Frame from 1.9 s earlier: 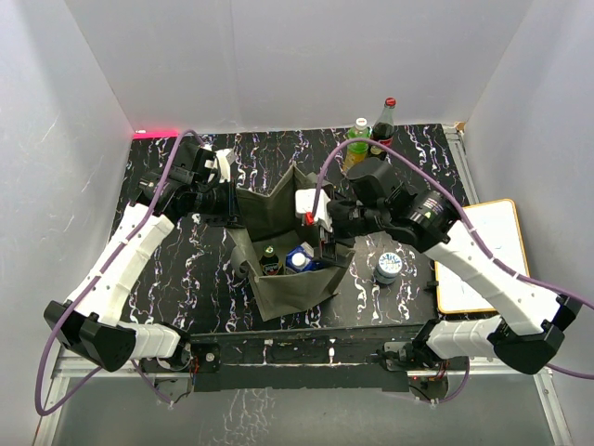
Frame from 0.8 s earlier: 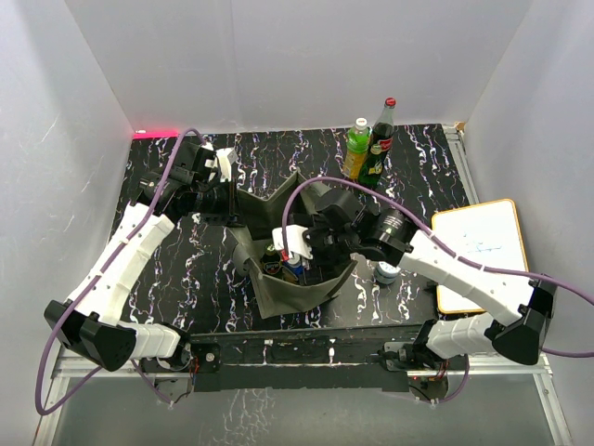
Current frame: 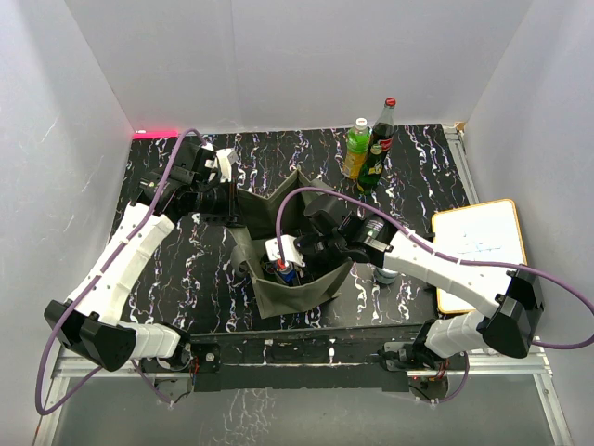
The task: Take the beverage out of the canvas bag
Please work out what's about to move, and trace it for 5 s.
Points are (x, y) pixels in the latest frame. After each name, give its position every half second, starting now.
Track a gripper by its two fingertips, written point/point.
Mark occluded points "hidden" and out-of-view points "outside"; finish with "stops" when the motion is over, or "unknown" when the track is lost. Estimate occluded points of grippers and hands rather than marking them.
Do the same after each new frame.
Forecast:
blue and orange juice carton: (288, 274) (287, 271) (287, 265) (289, 252) (278, 210) (299, 166) (345, 148) (366, 184) (376, 188) stops
green glass bottle: (271, 269) (271, 269) (271, 267) (271, 265) (263, 254) stops
olive canvas bag: (291, 245) (291, 245) (291, 243) (290, 242) (278, 227) stops
robot's right gripper: (295, 283)/(287, 255) (295, 280)/(289, 253) (292, 273)/(295, 246) (294, 254)/(306, 233) (282, 198)/(303, 184) (298, 148)/(324, 133) (356, 135)/(387, 122) (366, 179)/(390, 171) (379, 172)/(400, 170) (378, 168)/(399, 167) (372, 166)/(407, 164)

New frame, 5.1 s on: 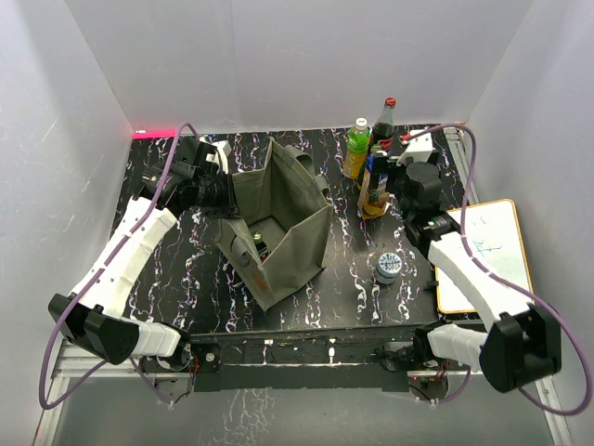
green glass bottle: (263, 254) (263, 254) (263, 254) (263, 254) (263, 254) hidden hidden (265, 255) hidden hidden (269, 240)
olive canvas bag: (277, 226) (277, 226) (277, 226) (277, 227) (277, 233) (276, 238) (276, 241) (277, 238) stops
robot's right gripper: (376, 165)/(412, 163) (362, 220)/(393, 218) (337, 168)/(363, 158) (260, 199)/(280, 175) (277, 233)/(284, 215) (286, 274)/(291, 240) (262, 277)/(269, 239) (258, 249)/(276, 218) (249, 249)/(263, 223) (247, 243)/(252, 234) (256, 221)/(264, 215)

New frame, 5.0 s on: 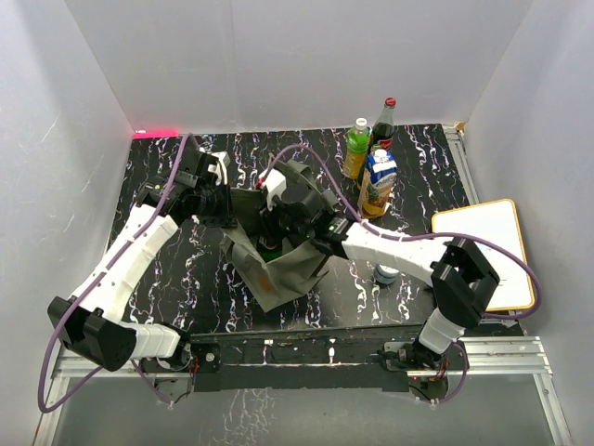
green glass bottle: (269, 242) (262, 215) (295, 187) (337, 188) (361, 221) (364, 223) (370, 231) (374, 232) stops
robot's left gripper: (235, 224)/(236, 224) (237, 219)/(239, 219) (237, 218)/(239, 218) (232, 218)/(234, 218) (229, 218)/(237, 217) (214, 215)/(246, 210) (204, 203)/(240, 196) (202, 198)/(239, 192) (206, 190)/(242, 184) (197, 176)/(233, 168) (165, 171)/(203, 160)
robot's right gripper: (256, 225)/(263, 219) (257, 186)/(267, 183) (296, 136)/(306, 137) (382, 148)/(395, 149) (372, 197)/(384, 197) (363, 194)/(374, 194) (374, 202)/(384, 201) (366, 208)/(396, 206) (380, 198)/(417, 201) (422, 170)/(456, 185) (442, 176)/(465, 202)

